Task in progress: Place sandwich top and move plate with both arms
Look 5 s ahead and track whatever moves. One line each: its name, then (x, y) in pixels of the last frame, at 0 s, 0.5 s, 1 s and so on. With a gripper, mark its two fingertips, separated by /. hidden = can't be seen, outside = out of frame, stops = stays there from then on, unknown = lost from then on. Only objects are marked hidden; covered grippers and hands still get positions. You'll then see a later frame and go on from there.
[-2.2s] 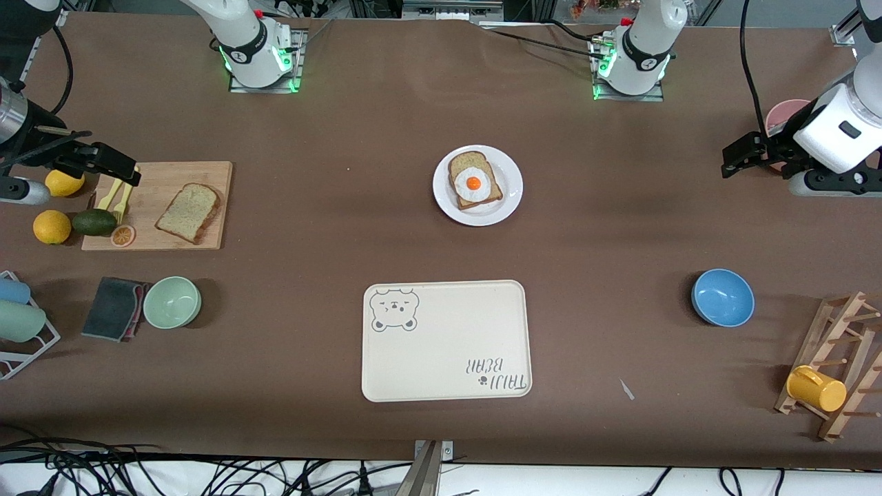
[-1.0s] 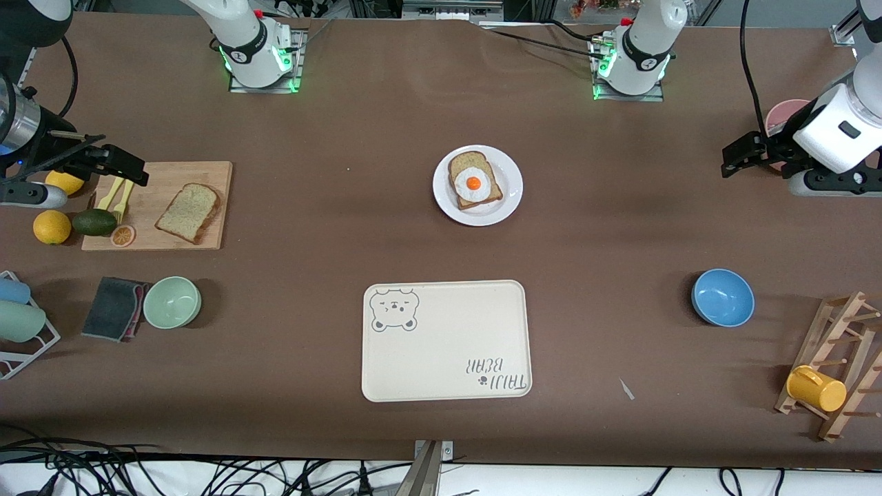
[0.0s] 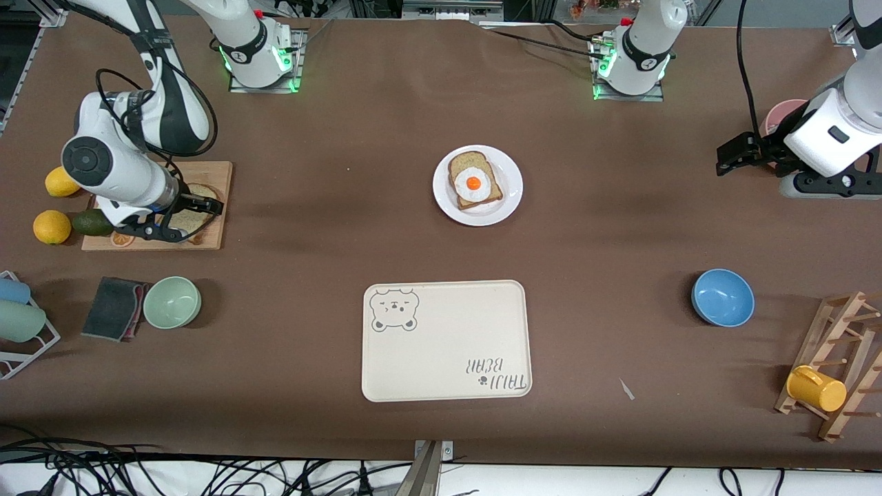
plain bread slice: (189, 212) (189, 212) (189, 212) (189, 212) (189, 212) (189, 212) (227, 209) (292, 203) (364, 191) (444, 168) (462, 173)
robot's right gripper: (179, 205)/(216, 211) (173, 196)/(206, 207) (178, 201)/(209, 213) (183, 205)/(212, 217) (188, 207)/(211, 216) (200, 213)/(203, 214) (197, 214)/(201, 215) (267, 205)/(270, 206) (381, 159)/(384, 159) (454, 151)/(457, 151) (476, 155)/(479, 154)

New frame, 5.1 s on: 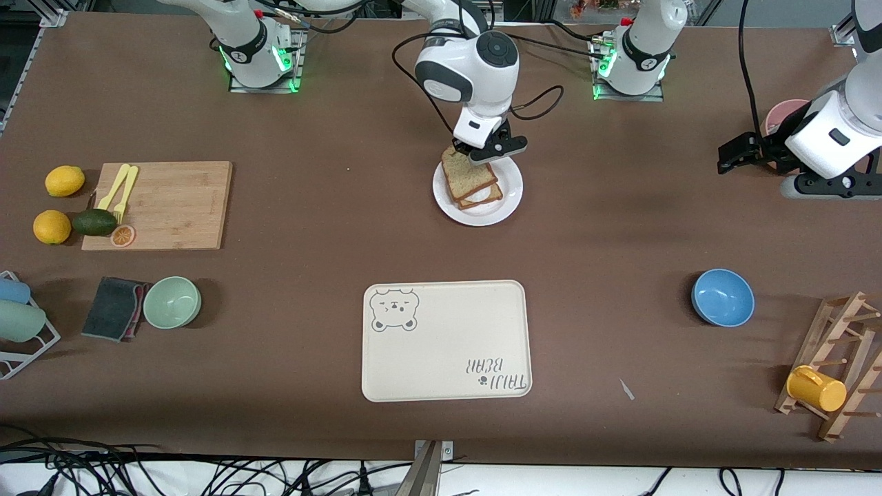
robot's left gripper: (720, 168)/(774, 169) (720, 168)/(774, 169) (720, 167)/(774, 168) (720, 167)/(774, 168) (720, 167)/(774, 168) (708, 168)/(760, 170) (658, 176)/(702, 183) (593, 202)/(623, 213) (543, 200)/(571, 213) (526, 203)/(547, 215) (520, 201)/(534, 213)
robot's right gripper: (476, 157)/(479, 156) (477, 160)/(480, 159) (479, 160)/(484, 159) (473, 162)/(495, 157) (458, 180)/(497, 174) (390, 184)/(436, 192) (309, 207)/(358, 215) (220, 206)/(273, 211) (144, 203)/(194, 208) (127, 201)/(178, 207) (125, 199)/(176, 205)

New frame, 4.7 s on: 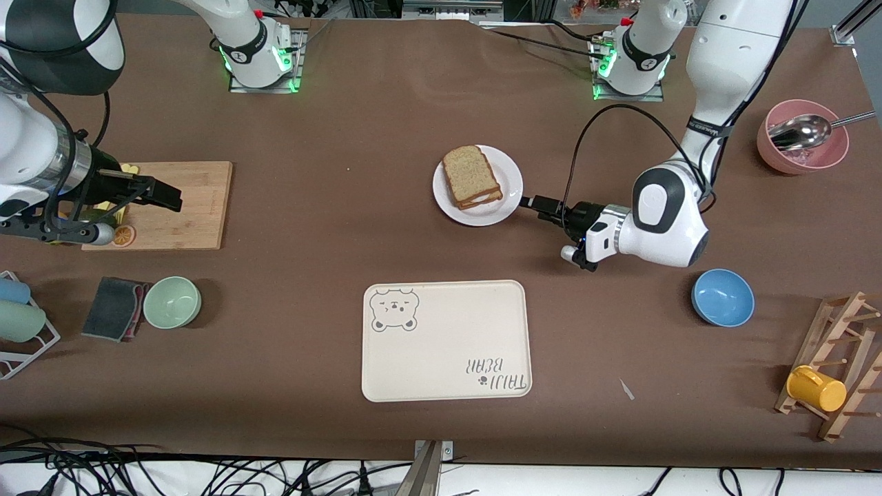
plain bread slice: (470, 174) (470, 174) (470, 174) (470, 174) (470, 174) (470, 174) (470, 183) (467, 189) (462, 201) (457, 237) (453, 286)
white plate: (477, 185) (477, 185) (477, 185) (477, 185) (477, 185) (477, 185) (477, 185) (476, 188) (473, 201) (468, 236) (465, 281)
bread slice with fried egg: (474, 180) (474, 180) (474, 180) (474, 180) (474, 180) (474, 180) (473, 184) (472, 187) (468, 200) (464, 235) (460, 281)
robot's left gripper: (521, 201)/(537, 213) (518, 205)/(530, 216) (519, 205)/(527, 215) (518, 204)/(525, 214) (516, 200)/(522, 209) (510, 199)/(515, 207) (508, 202)/(509, 203) (508, 203)/(509, 203) (507, 215)/(508, 216) (502, 246)/(502, 247) (499, 289)/(500, 289)
robot's right gripper: (126, 200)/(177, 206) (118, 199)/(169, 205) (97, 192)/(150, 197) (111, 197)/(163, 200) (101, 197)/(151, 202) (106, 196)/(155, 200) stops

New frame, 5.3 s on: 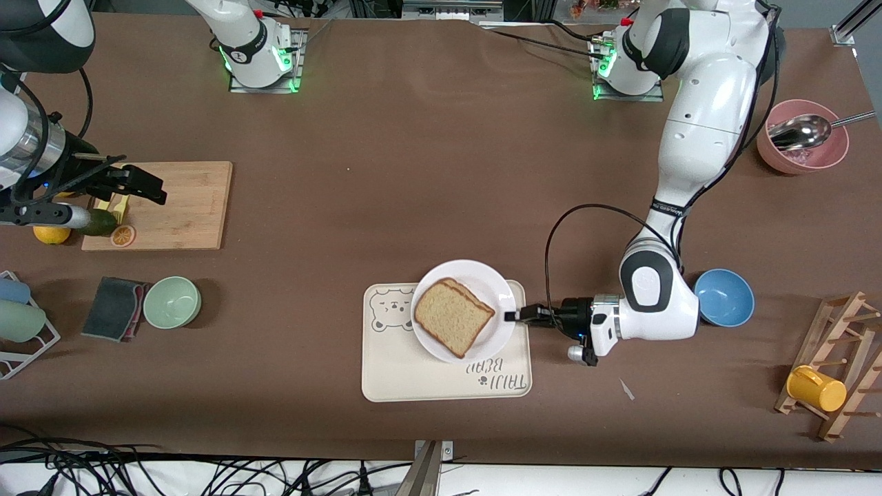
plain bread slice: (451, 318) (452, 337) (449, 344) (445, 342) stops
white plate: (463, 311) (463, 330) (460, 336) (455, 334) stops
bread slice with fried egg: (458, 313) (458, 332) (455, 339) (450, 337) stops
robot's left gripper: (504, 316)/(505, 316) (508, 336)/(509, 336) (496, 336)/(497, 336) (491, 332)/(494, 333) (492, 333)/(506, 339) (502, 326)/(521, 334) (553, 301)/(581, 317) (615, 257)/(657, 277) (694, 200)/(747, 218) (726, 172)/(782, 184) (716, 163)/(770, 173)
robot's right gripper: (113, 196)/(162, 199) (112, 197)/(162, 200) (114, 199)/(163, 202) (115, 200)/(165, 202) (97, 200)/(149, 207) (93, 191)/(147, 193) (86, 185)/(140, 185) stops

